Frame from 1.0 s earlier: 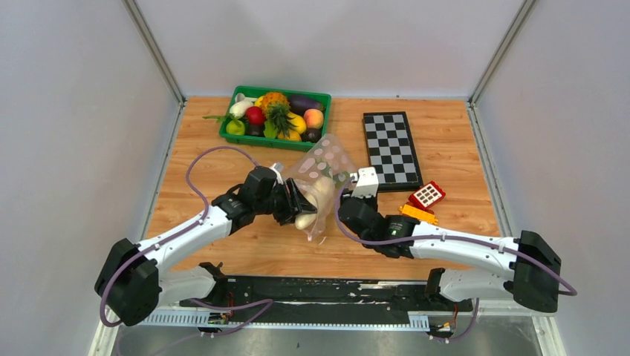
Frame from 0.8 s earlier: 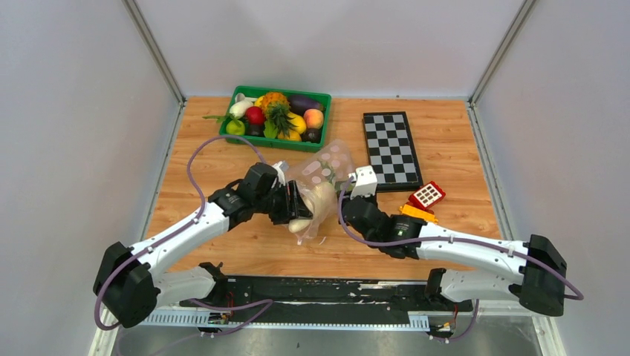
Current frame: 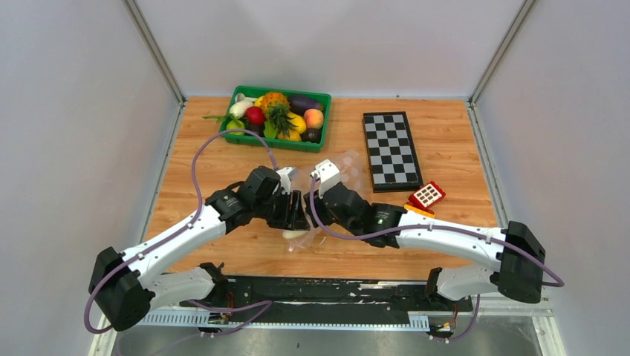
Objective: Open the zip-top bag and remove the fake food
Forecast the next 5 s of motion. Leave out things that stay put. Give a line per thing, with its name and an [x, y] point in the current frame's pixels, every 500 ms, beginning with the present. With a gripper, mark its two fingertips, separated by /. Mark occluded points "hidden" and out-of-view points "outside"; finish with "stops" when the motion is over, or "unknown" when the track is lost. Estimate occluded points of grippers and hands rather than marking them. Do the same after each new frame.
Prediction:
clear polka-dot zip-top bag: [326, 200] [362, 206] [368, 204] stops
white toy radish with green leaves: [312, 212] [320, 210] [287, 183] [281, 142] [293, 94] [301, 107] stops
robot's left gripper: [296, 226]/[308, 228] [292, 228]/[304, 232] [258, 203]/[273, 208] [257, 171]/[274, 174] [280, 120]/[296, 121] [291, 125]/[305, 125] [290, 123]/[309, 123] [291, 120]/[316, 119] [253, 123]/[283, 119] [186, 171]/[219, 165] [176, 190]/[208, 182]
robot's right gripper: [307, 208]/[322, 199] [335, 186]/[351, 183] [360, 187]/[377, 186] [369, 178]/[401, 176] [418, 176]/[454, 179] [441, 183]/[478, 189] [443, 184]/[480, 190] [443, 185]/[480, 191] [452, 186]/[488, 194] stops

